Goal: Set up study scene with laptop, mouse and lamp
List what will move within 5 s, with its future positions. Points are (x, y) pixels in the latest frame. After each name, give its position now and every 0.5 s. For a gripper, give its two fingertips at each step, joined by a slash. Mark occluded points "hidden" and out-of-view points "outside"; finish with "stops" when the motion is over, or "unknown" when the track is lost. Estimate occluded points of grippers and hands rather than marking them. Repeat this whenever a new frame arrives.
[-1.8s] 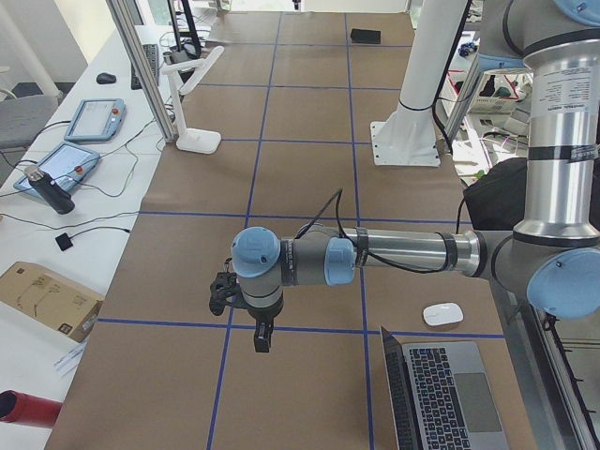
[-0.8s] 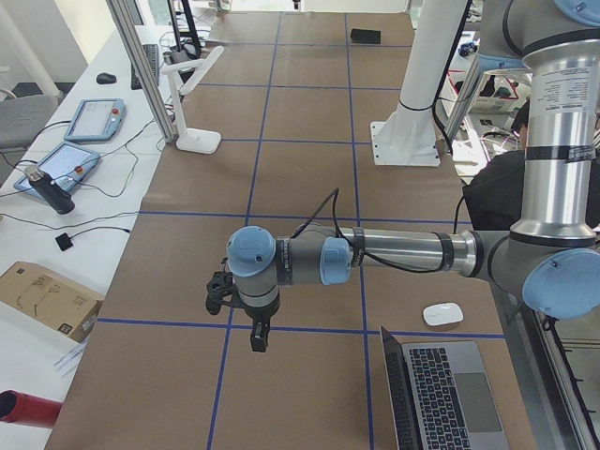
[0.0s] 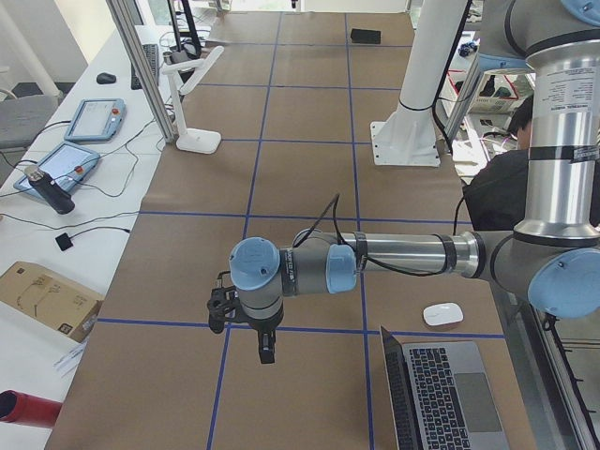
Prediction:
grey laptop: (441, 399) (441, 399) (441, 399) (441, 399) (441, 399) (441, 399) (441, 399) (436, 398) (430, 396) (424, 393) (392, 373)
robot's left gripper: (270, 355)/(270, 318) (304, 377)/(284, 340) (360, 378)/(323, 356) (403, 391)/(362, 382) (413, 397)/(372, 394) (417, 403)/(376, 400) (421, 405)/(381, 403) (421, 404)/(384, 403) (403, 400)/(392, 399) (390, 378)/(387, 378) (368, 344)/(366, 344)

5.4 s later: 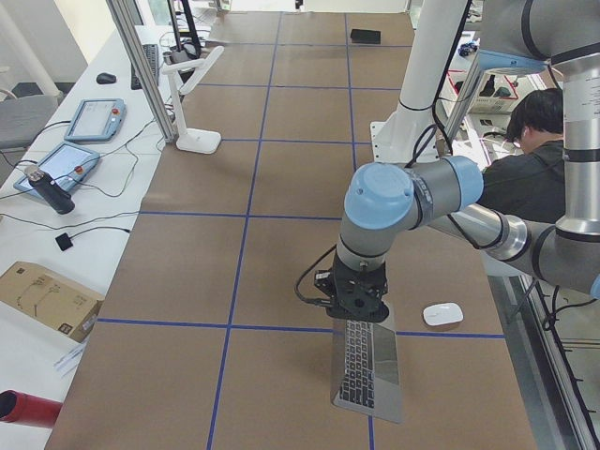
grey laptop: (364, 356) (328, 287) (296, 222) (299, 191) (301, 165) (298, 154) (298, 152) (299, 155) (299, 158) (292, 161) (286, 164)
robot's left gripper: (345, 304)/(342, 303) (294, 239)/(292, 238) (272, 163)/(270, 163) (284, 130)/(282, 130) (284, 119)/(282, 119) (281, 111)/(279, 111) (278, 112)/(276, 112) (279, 117)/(277, 117) (278, 120)/(276, 120) (270, 125)/(269, 125) (262, 133)/(260, 133)

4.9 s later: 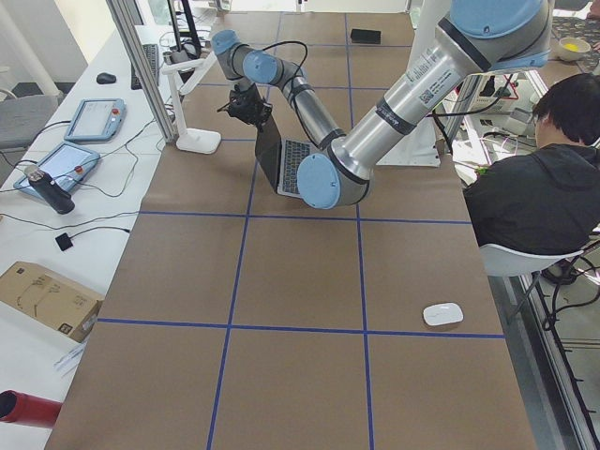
grey laptop: (287, 164) (282, 165) (278, 165) (274, 166) stops
robot's left gripper: (263, 132)/(262, 132) (257, 135)/(255, 135) (250, 138)/(249, 138) (245, 138)/(243, 138) (243, 139)/(242, 139) (246, 140)/(233, 140) (245, 137)/(221, 137) (245, 138)/(218, 134) (247, 159)/(224, 148) (255, 176)/(237, 161) (262, 182)/(247, 164)
robot's right gripper: (301, 5)/(305, 2) (301, 5)/(305, 2) (301, 5)/(305, 2) (300, 5)/(305, 2) (300, 5)/(305, 2) (300, 5)/(305, 2) (300, 4)/(305, 2) (300, 2)/outside (309, 4)/outside (324, 11)/(322, 6) (335, 20)/(331, 17)

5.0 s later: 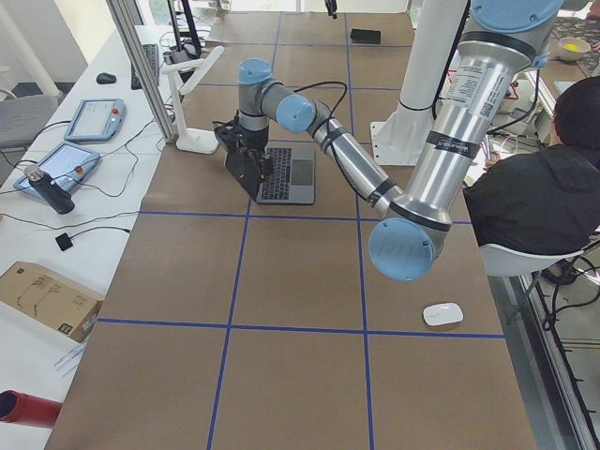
black mouse pad: (366, 37) (366, 37) (366, 37) (366, 37) (366, 37) (367, 37) (368, 37) (369, 37) (368, 37) (352, 34) (334, 32)
robot's right gripper: (336, 20)/(331, 17) (343, 27)/(336, 26) (347, 30)/(340, 30) (353, 31)/(346, 32) (359, 32)/(352, 33) (360, 32)/(354, 33) (361, 32)/(355, 33) (360, 34)/(357, 35) (357, 36)/(357, 36) (349, 33)/(349, 33) (331, 24)/(331, 24)

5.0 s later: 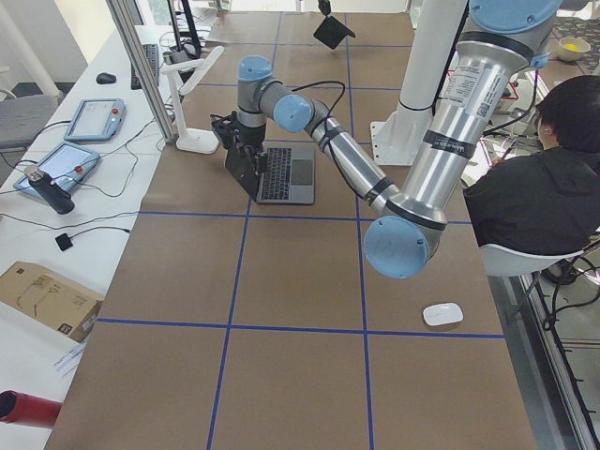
black mouse pad: (333, 32) (317, 40) (307, 54) (307, 74) (304, 92) (300, 108) (296, 113) (293, 117) stops
robot's left gripper: (256, 178)/(243, 160) (256, 180)/(243, 161) (256, 193)/(246, 174) (251, 222)/(246, 201) (245, 238)/(241, 216) stops
robot's right gripper: (330, 23)/(330, 23) (312, 26)/(312, 26) (307, 44)/(307, 44) (306, 68)/(306, 68) (299, 93)/(299, 93) (290, 104)/(290, 104) (283, 113)/(283, 113) (278, 117)/(278, 117) (278, 120)/(278, 120) stops

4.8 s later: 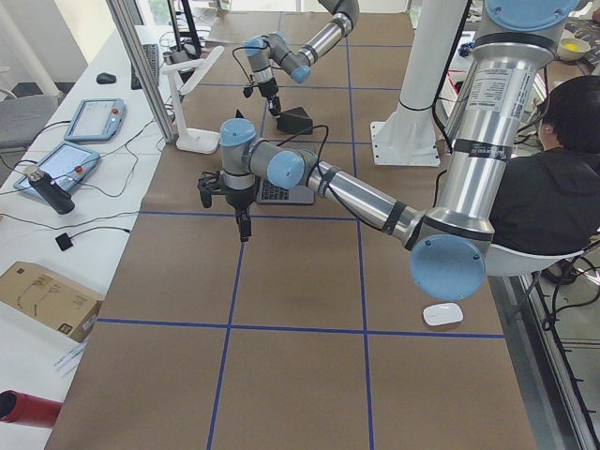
robot's left gripper: (244, 241)/(240, 219) (244, 240)/(239, 218) (243, 239)/(239, 217) (243, 239)/(239, 217) (243, 239)/(239, 217) (243, 240)/(239, 219) (243, 241)/(239, 219) (247, 244)/(243, 222) (272, 279)/(269, 253) (314, 314)/(306, 285) (350, 331)/(337, 302)
robot's right gripper: (280, 123)/(280, 123) (279, 124)/(279, 124) (279, 124)/(279, 124) (280, 124)/(280, 124) (277, 126)/(279, 122) (269, 126)/(272, 118) (258, 123)/(261, 116) (245, 103)/(249, 96) (249, 78)/(251, 70) (260, 55)/(259, 46) (275, 49)/(273, 40)

